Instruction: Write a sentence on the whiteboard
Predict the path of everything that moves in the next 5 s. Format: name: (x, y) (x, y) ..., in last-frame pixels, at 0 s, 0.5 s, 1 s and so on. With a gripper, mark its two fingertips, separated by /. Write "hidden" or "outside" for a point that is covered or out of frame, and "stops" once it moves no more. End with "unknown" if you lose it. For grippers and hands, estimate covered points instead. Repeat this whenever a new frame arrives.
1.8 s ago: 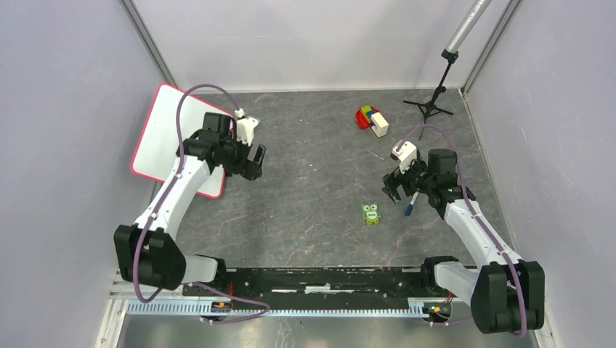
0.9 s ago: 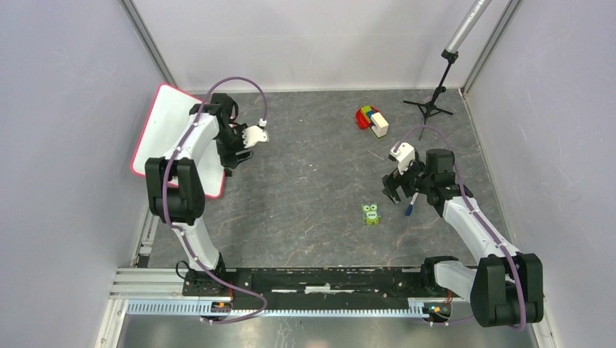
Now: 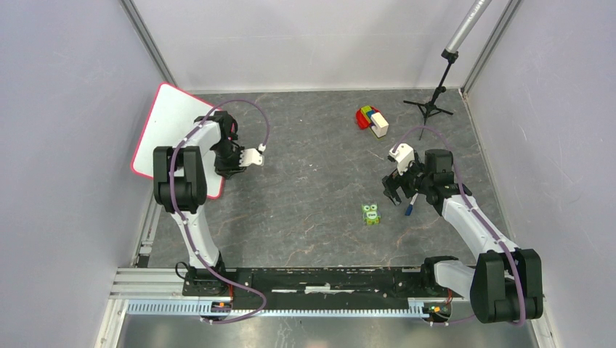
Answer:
red-framed whiteboard: (188, 142) (189, 142) (226, 150) (264, 161) (292, 185) (294, 190) stops
white marker pen: (414, 200) (414, 200) (414, 200) (414, 200) (414, 200) (414, 200) (414, 200) (414, 200) (414, 200) (417, 200) (416, 151)
blue marker cap: (409, 210) (409, 210) (409, 210) (409, 210) (409, 210) (409, 210) (409, 210) (409, 210) (409, 210) (416, 210) (415, 167)
robot's left gripper: (229, 172)/(228, 178) (230, 176)/(230, 178) (258, 186)/(257, 188) (291, 213)/(290, 215) (304, 240)/(302, 242) (302, 244)/(300, 246) (326, 235)/(310, 252) (336, 195)/(338, 220) (339, 187)/(349, 209) (339, 185)/(351, 207) (330, 155)/(346, 178)
robot's right gripper: (384, 191)/(402, 173) (384, 192)/(402, 174) (386, 189)/(405, 172) (393, 184)/(414, 168) (398, 181)/(420, 166) (398, 181)/(420, 166) (404, 173)/(429, 162) (418, 183)/(439, 182) (416, 195)/(432, 195) (415, 199)/(423, 199) (415, 164)/(415, 164)

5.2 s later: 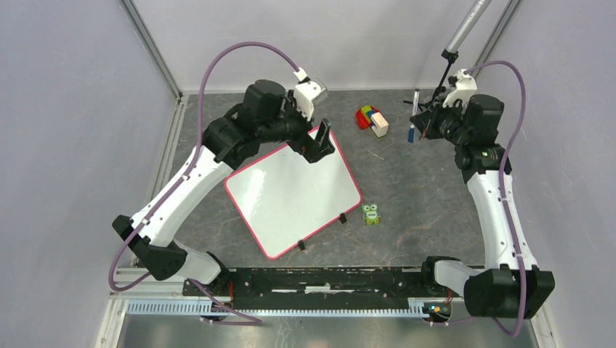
white marker pen: (414, 115) (393, 84) (377, 83) (375, 85) (360, 117) (353, 154) (354, 160) hidden hidden hidden hidden
blue marker cap: (411, 135) (384, 105) (370, 103) (366, 105) (351, 121) hidden hidden hidden hidden hidden hidden
robot's left gripper: (315, 129)/(334, 149) (343, 117)/(358, 132) (366, 112)/(376, 119) (372, 117)/(372, 117) (333, 141)/(333, 141) (328, 161)/(328, 161) (328, 165)/(328, 165) (327, 162)/(327, 162) stops
robot's right gripper: (414, 117)/(414, 117) (390, 85)/(390, 85) (376, 88)/(376, 88) (371, 88)/(376, 89) (370, 109)/(387, 95) (358, 136)/(366, 120) (349, 156)/(354, 147) (349, 161)/(352, 156) stops

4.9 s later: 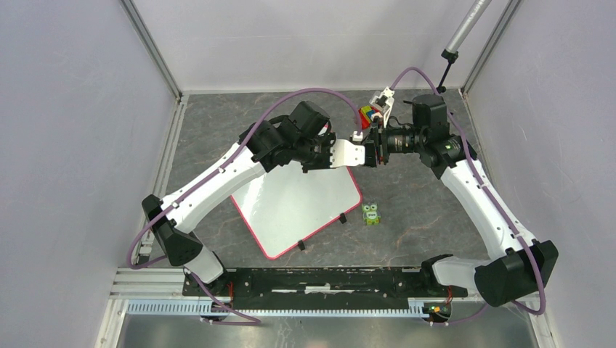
white marker pen: hidden hidden hidden hidden hidden (350, 161) (354, 160) (358, 159) (368, 155) (361, 164) (353, 172)
robot's left gripper: (328, 160)/(328, 160) (327, 160)/(327, 160) (329, 156)/(329, 156) (331, 157)/(331, 157) (329, 149)/(330, 166) (326, 147)/(328, 165) (333, 164)/(333, 164) (318, 161)/(318, 161) (261, 128)/(261, 128) (221, 166)/(221, 166) (223, 188)/(223, 188)
robot's right gripper: (345, 161)/(348, 156) (347, 161)/(349, 157) (347, 159)/(349, 156) (347, 158)/(349, 156) (348, 158)/(348, 157) (348, 162)/(348, 160) (348, 163)/(348, 161) (364, 151)/(364, 149) (373, 148)/(373, 147) (362, 166)/(363, 163) (356, 172)/(357, 170)

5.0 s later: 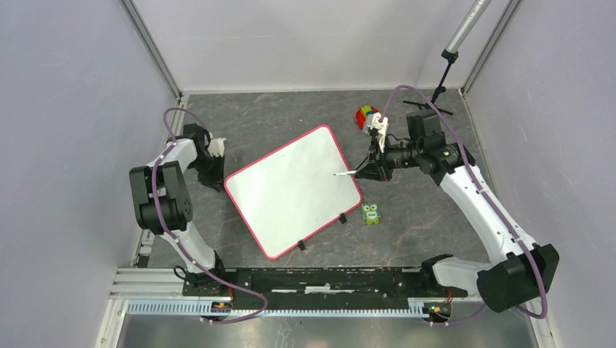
red-framed whiteboard: (294, 191) (294, 191) (294, 191) (294, 191) (294, 191) (294, 191) (294, 191) (294, 191) (294, 190) (299, 189) (310, 190)
white marker pen: (353, 172) (351, 163) (352, 158) (348, 160) (350, 162) (360, 155) (378, 147) stops
robot's left gripper: (223, 190)/(223, 190) (221, 193)/(226, 193) (219, 190)/(231, 191) (221, 134)/(233, 137) (249, 148)/(257, 152) (287, 174)/(288, 190) (302, 249)/(294, 258) (310, 247)/(304, 253) (303, 245)/(300, 247) (314, 242)/(312, 244) (325, 247)/(322, 249)
robot's right gripper: (354, 174)/(354, 172) (353, 164)/(354, 162) (352, 160)/(353, 158) (349, 161)/(350, 159) (351, 164)/(352, 162) (364, 148)/(365, 146) (377, 149)/(378, 147) stops

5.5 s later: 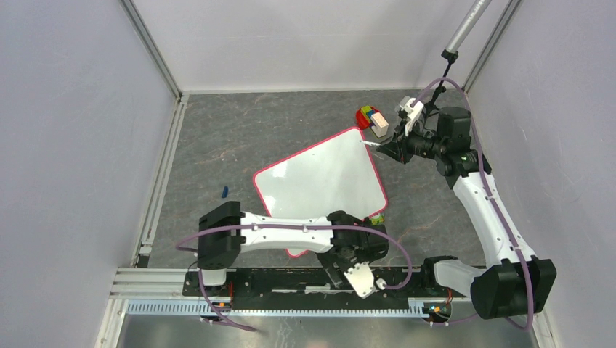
white marker pen: (379, 145) (378, 132) (355, 137) (346, 153) (343, 161) (337, 170) (325, 175) (304, 185) (298, 183) (298, 182) (294, 180)
robot's left gripper: (352, 241)/(329, 257) (329, 172)/(332, 201) (271, 138)/(286, 147) (287, 150)/(292, 152) (302, 154)/(302, 154) (311, 157)/(312, 158) (282, 158)/(288, 160) (280, 169)/(282, 169) stops
robot's right gripper: (377, 147)/(379, 145) (377, 132)/(379, 131) (354, 138)/(355, 136) (347, 154)/(347, 152) (344, 163)/(345, 160) (339, 172)/(340, 170) (324, 176)/(324, 173) (301, 187)/(301, 184) (296, 184)/(296, 181) (297, 183)/(297, 180) (292, 182)/(292, 179)

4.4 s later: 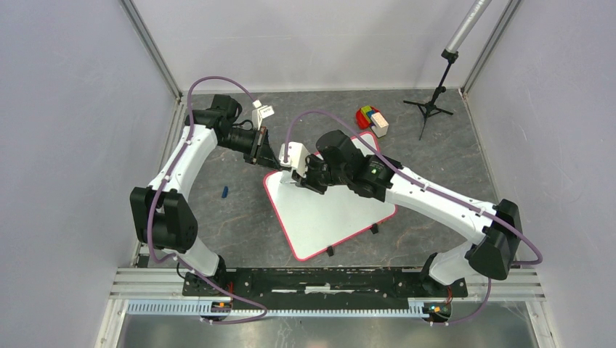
white marker pen: (298, 183) (295, 180) (291, 185) (295, 194) (296, 191) (295, 173) (294, 168) (294, 175) (297, 185) (297, 186) (297, 177)

